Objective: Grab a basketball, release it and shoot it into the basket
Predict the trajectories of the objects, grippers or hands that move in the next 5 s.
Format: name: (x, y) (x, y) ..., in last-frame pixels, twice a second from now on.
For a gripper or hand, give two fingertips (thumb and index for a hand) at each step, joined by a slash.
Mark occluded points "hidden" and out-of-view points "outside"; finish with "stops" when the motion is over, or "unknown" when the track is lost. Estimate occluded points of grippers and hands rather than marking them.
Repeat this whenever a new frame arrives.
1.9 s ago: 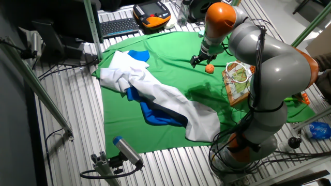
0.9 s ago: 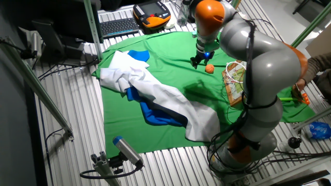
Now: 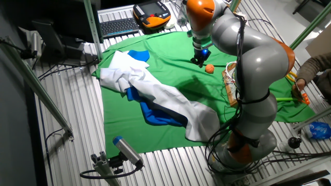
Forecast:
gripper: (200, 66)/(200, 66) (200, 66)/(200, 66) (200, 66)/(200, 66) (200, 66)/(200, 66) (200, 66)/(200, 66) (200, 66)/(200, 66) (198, 65)/(203, 63) (201, 65)/(209, 62) (203, 68)/(212, 63) stops

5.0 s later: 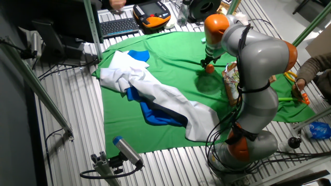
small orange basketball: (209, 69) (209, 69) (209, 69) (209, 69) (209, 69) (210, 68) (210, 65) (211, 62) stops
human hand on the left: (125, 2)/(122, 6) (126, 6)/(123, 10) stops
gripper: (205, 67)/(213, 62) (204, 66)/(213, 62) (204, 66)/(214, 63) (204, 68)/(213, 64) (205, 69)/(212, 66) (205, 68)/(212, 65) (205, 65)/(212, 62) (206, 62)/(214, 59) stops

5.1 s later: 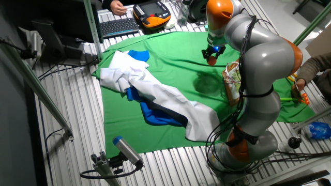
small orange basketball: (212, 60) (219, 58) (223, 54) (223, 54) (223, 54) (223, 54) (232, 58) (233, 62) (235, 64) stops
gripper: (207, 60)/(214, 58) (213, 58)/(220, 56) (218, 55)/(226, 52) (218, 54)/(226, 51) (218, 54)/(226, 51) (218, 54)/(226, 51) (226, 57)/(234, 54) (228, 63)/(236, 59) stops

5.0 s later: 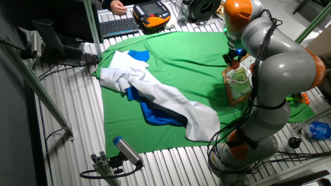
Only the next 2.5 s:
small orange basketball: (235, 65) (221, 76) (176, 90) (184, 76) (193, 63) (200, 56)
gripper: (229, 65)/(237, 62) (227, 65)/(238, 61) (225, 65)/(234, 62) (223, 65)/(226, 64) (217, 66)/(217, 66) (215, 71)/(215, 71)

